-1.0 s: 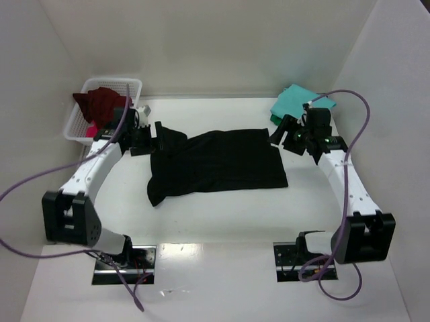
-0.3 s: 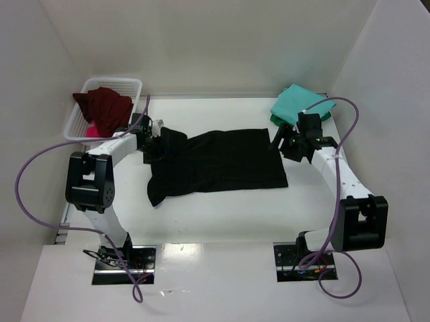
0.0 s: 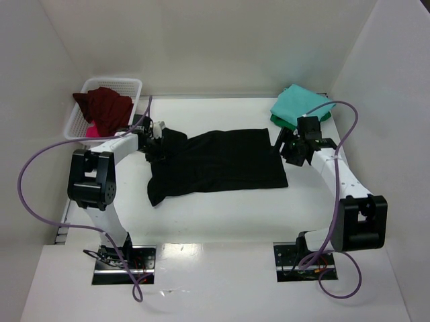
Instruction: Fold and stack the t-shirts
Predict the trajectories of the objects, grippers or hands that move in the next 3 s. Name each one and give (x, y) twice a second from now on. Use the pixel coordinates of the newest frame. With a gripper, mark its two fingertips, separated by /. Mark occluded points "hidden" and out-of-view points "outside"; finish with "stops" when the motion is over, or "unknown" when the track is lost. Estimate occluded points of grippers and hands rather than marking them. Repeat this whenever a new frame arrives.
black t-shirt: (212, 163) (207, 161) (207, 172) (206, 173) (204, 176) stops
robot's left gripper: (167, 164)/(169, 164) (164, 154)/(164, 154) (162, 180)/(168, 178) (143, 168)/(163, 160) (145, 157)/(163, 151) (143, 149)/(160, 143) (141, 148)/(156, 143)
robot's right gripper: (271, 153)/(286, 160) (273, 163)/(289, 171) (272, 164)/(289, 172) (268, 145)/(284, 152) (259, 131)/(274, 137) (255, 127)/(270, 132) (254, 124)/(269, 128)

